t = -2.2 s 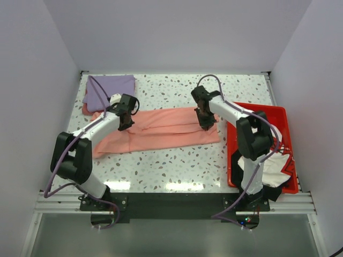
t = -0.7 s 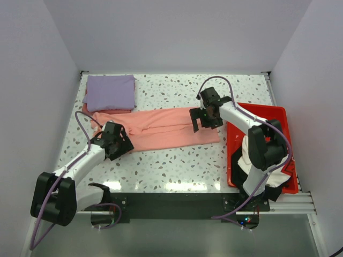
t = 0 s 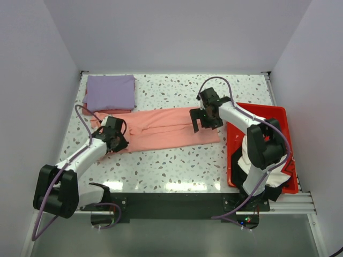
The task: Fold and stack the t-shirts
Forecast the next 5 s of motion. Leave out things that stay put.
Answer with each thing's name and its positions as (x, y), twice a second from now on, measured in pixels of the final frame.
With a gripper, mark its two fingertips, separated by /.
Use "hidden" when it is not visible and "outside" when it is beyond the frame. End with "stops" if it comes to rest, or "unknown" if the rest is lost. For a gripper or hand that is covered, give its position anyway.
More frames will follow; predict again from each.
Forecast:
robot's left gripper: (124, 147)/(125, 146) (122, 140)/(122, 140) (117, 130)/(117, 130) (108, 130)/(109, 128) (90, 121)/(95, 115) (111, 128)/(124, 117) (113, 132)/(127, 123) (85, 127)/(97, 115) (85, 128)/(97, 115) (87, 132)/(94, 125) (94, 128)/(98, 125)

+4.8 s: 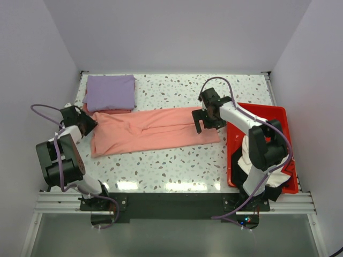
pink t-shirt: (153, 131) (153, 131) (153, 131) (153, 131) (153, 131) (153, 131) (154, 133) (168, 151) (182, 148) (177, 142) (170, 137)
robot's left gripper: (92, 128)/(97, 123) (96, 127)/(96, 127) (94, 122)/(94, 122) (96, 116)/(96, 116) (89, 121)/(101, 110) (103, 125)/(116, 113) (113, 134)/(126, 123) (129, 137)/(144, 130) (168, 113)/(183, 110) (174, 100)/(189, 97) (166, 94)/(180, 90)
robot's right gripper: (199, 132)/(216, 129) (199, 133)/(216, 129) (199, 133)/(216, 129) (200, 133)/(217, 129) (200, 133)/(216, 129) (186, 115)/(201, 112) (182, 126)/(197, 124) (188, 168)/(204, 162) (179, 186)/(194, 178) (160, 182)/(173, 175) (164, 182)/(178, 173)

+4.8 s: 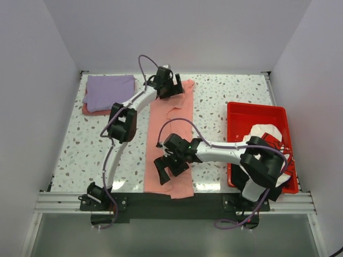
pink t-shirt: (170, 140) (169, 134) (168, 133) (168, 133) (168, 133) (168, 133) (168, 134) (167, 134) (167, 134) (167, 125) (167, 118)
robot's left gripper: (169, 96)/(183, 92) (165, 92)/(178, 87) (161, 88)/(176, 84) (148, 150)/(165, 151) (142, 178)/(156, 179) (146, 182)/(148, 183) (146, 185)/(146, 185) (146, 185)/(146, 185) (146, 184)/(146, 184) (148, 169)/(148, 169) (148, 139)/(148, 139)
robot's right gripper: (161, 184)/(174, 176) (164, 170)/(180, 161) (182, 145)/(200, 142) (189, 159)/(207, 156) (189, 169)/(206, 167) (189, 172)/(205, 170) (184, 183)/(200, 181) (184, 191)/(193, 190) (187, 188)/(188, 188) (189, 166)/(190, 165) (183, 140)/(184, 140)

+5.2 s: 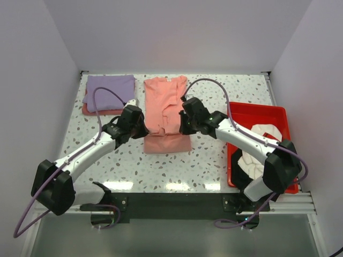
robot's left gripper: (147, 131)/(148, 131) (148, 121)/(149, 120) (150, 119)/(150, 119) (149, 119)/(150, 119) (147, 119)/(149, 119) (135, 116)/(151, 111) (123, 137)/(140, 131) (122, 144)/(138, 137) (128, 144)/(144, 137) (138, 142)/(144, 139) (142, 140)/(142, 140)
robot's right gripper: (181, 130)/(181, 130) (180, 121)/(181, 121) (180, 120)/(181, 119) (181, 119)/(182, 119) (179, 118)/(183, 118) (174, 120)/(190, 119) (151, 126)/(165, 122) (144, 116)/(156, 113) (157, 117)/(171, 114) (179, 138)/(195, 136) (183, 144)/(195, 142)

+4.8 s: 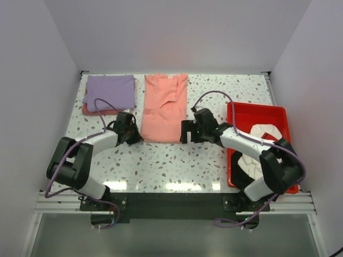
pink t-shirt: (165, 109) (165, 109) (165, 114) (164, 128) (162, 140) (162, 140) (163, 139) (164, 138) (166, 136) stops
robot's left gripper: (142, 140)/(142, 140) (142, 140)/(142, 140) (139, 141)/(139, 141) (127, 144)/(127, 144) (119, 141)/(119, 141) (126, 130)/(126, 130) (135, 122)/(135, 122) (141, 117)/(141, 117) (144, 112)/(144, 112) (147, 113)/(147, 113) (139, 109)/(154, 104)
robot's right gripper: (181, 140)/(196, 139) (182, 143)/(190, 142) (182, 146)/(182, 146) (179, 161)/(179, 161) (175, 170)/(175, 170) (178, 161)/(178, 161) (184, 148)/(185, 148) (187, 139)/(187, 139) (188, 128)/(188, 128) (191, 127)/(191, 127) (184, 117)/(198, 122)

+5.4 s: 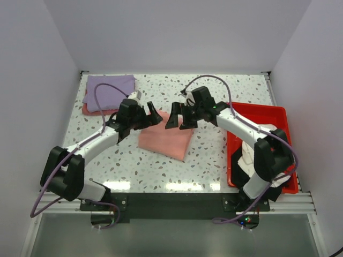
pink t-shirt: (167, 134) (167, 134) (167, 134) (167, 134) (167, 134) (167, 134) (167, 134) (165, 133) (156, 124) (146, 108) (141, 101)
robot's left gripper: (147, 122)/(161, 118) (148, 136)/(162, 131) (146, 137)/(161, 133) (138, 126)/(153, 122) (131, 127)/(147, 122) (138, 130)/(152, 128) (145, 132)/(151, 132) (150, 132)/(150, 132) (139, 117)/(140, 117) (130, 94)/(130, 94) (124, 79)/(125, 79)
robot's right gripper: (166, 127)/(180, 128) (164, 123)/(177, 125) (169, 118)/(182, 121) (167, 127)/(180, 127) (168, 141)/(182, 142) (173, 130)/(187, 129) (188, 136)/(204, 134) (196, 135)/(213, 132) (201, 133)/(219, 130) (204, 132)/(223, 129) (205, 132)/(224, 129)

